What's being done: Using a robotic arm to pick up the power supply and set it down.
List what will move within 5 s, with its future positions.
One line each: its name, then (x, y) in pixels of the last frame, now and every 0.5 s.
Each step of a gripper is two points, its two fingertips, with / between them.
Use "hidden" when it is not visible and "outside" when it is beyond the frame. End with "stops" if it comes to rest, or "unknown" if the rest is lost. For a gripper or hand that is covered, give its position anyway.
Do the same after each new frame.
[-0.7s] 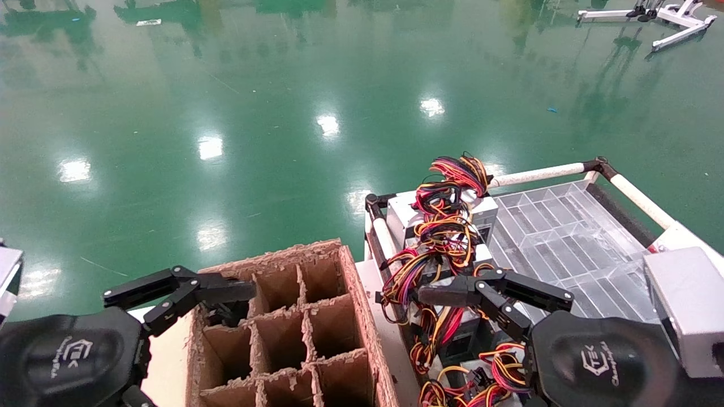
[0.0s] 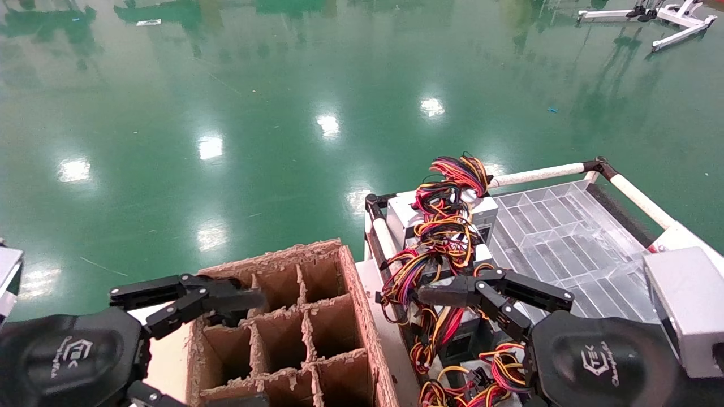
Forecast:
grey power supply with coloured cables: hidden hidden hidden hidden hidden hidden hidden hidden hidden (446, 170) (497, 194)
robot's left gripper: (260, 400)/(261, 293) (272, 372)/(271, 311) (277, 347)/(276, 331) (277, 342)/(277, 336) (277, 342)/(277, 336) (277, 344)/(277, 334) (275, 361)/(274, 319) (264, 391)/(264, 298) outside/(256, 288) stops
robot's right gripper: outside/(427, 322) outside/(401, 359) outside/(379, 402) outside/(367, 405) outside outside outside outside (385, 244)/(385, 240) (476, 89)/(477, 86) (534, 110)/(535, 107)

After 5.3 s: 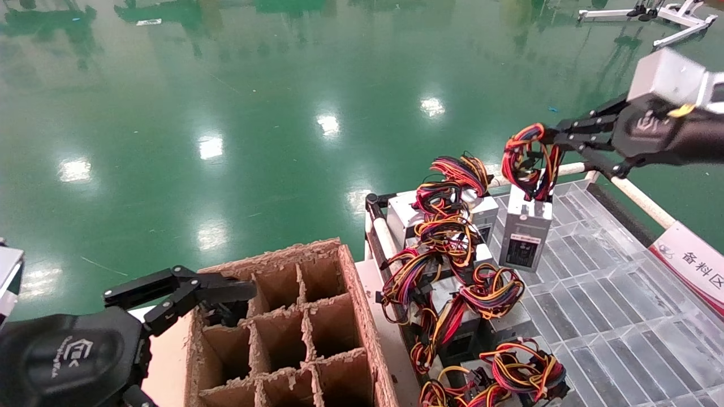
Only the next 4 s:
grey power supply with coloured cables: (527, 208) (512, 221) (498, 216) (505, 224) (512, 233) (512, 235) (501, 241) stops
robot's right gripper: (536, 140)/(537, 138) (516, 165)/(517, 162) (502, 170)/(504, 168) (522, 187)/(524, 185) (534, 197)/(536, 195) (537, 194)/(546, 186) (535, 198)/(556, 179) (509, 203)/(535, 174) (481, 224)/(503, 185)

